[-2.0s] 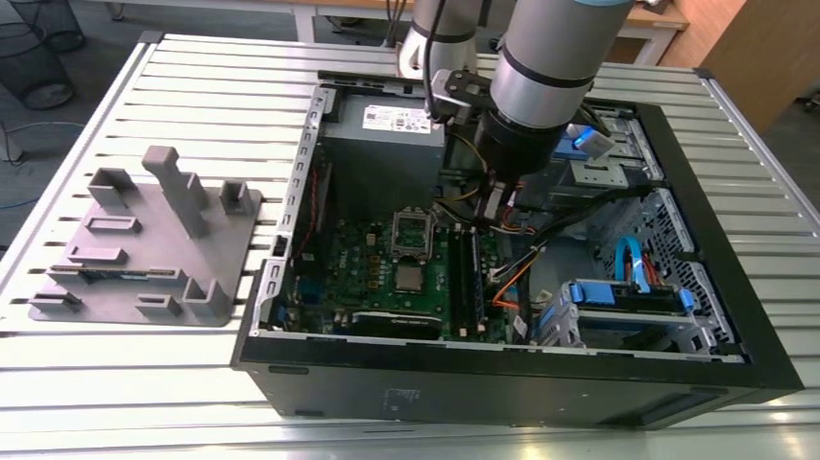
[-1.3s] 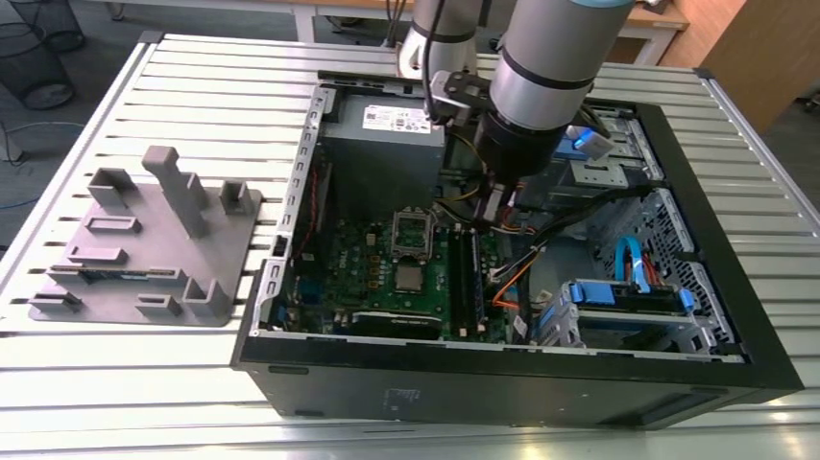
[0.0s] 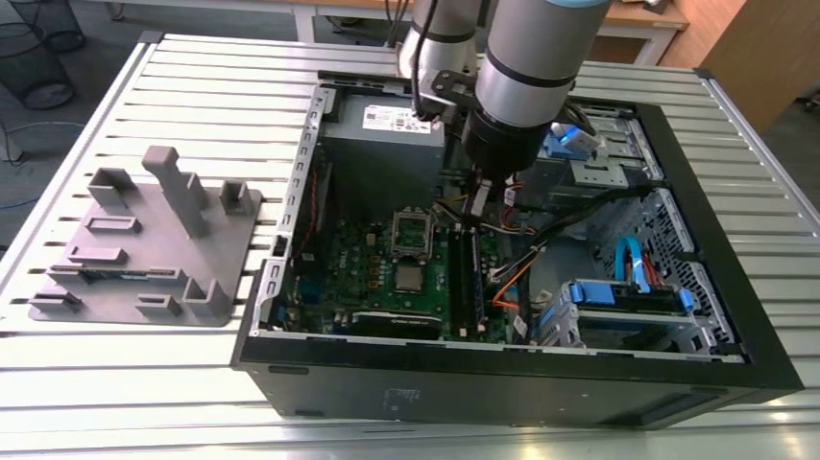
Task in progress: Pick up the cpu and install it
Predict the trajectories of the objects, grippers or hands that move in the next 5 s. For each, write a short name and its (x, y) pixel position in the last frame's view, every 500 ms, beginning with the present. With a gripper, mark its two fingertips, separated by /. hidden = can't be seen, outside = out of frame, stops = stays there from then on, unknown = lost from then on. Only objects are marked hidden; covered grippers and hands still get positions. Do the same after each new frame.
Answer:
gripper: (474, 225)/(474, 226) (470, 226)/(470, 227) (469, 228)/(469, 228) (466, 227)/(466, 228) (462, 226)/(461, 226) (460, 225)/(460, 226) (456, 223)/(456, 223) (453, 220)/(453, 221) stops

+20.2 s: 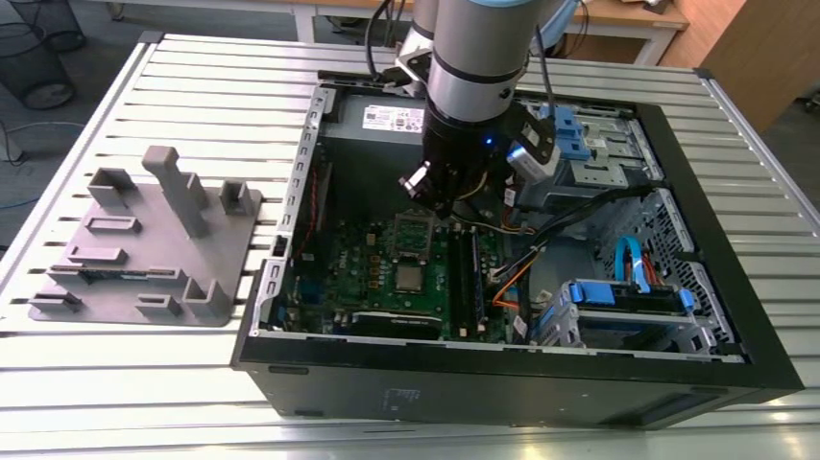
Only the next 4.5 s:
metal CPU socket cover: (411, 235) (411, 235) (411, 235) (411, 235) (411, 236) (410, 236) (410, 237) (409, 240) (409, 250) (409, 273)
gripper: (445, 217)/(444, 217) (445, 216)/(445, 216) (445, 216)/(444, 216) (445, 215)/(444, 216) (445, 215)/(444, 215) (444, 217)/(444, 217) (441, 221)/(441, 221) (439, 225)/(438, 225) (438, 231)/(437, 231) (438, 237)/(437, 238)

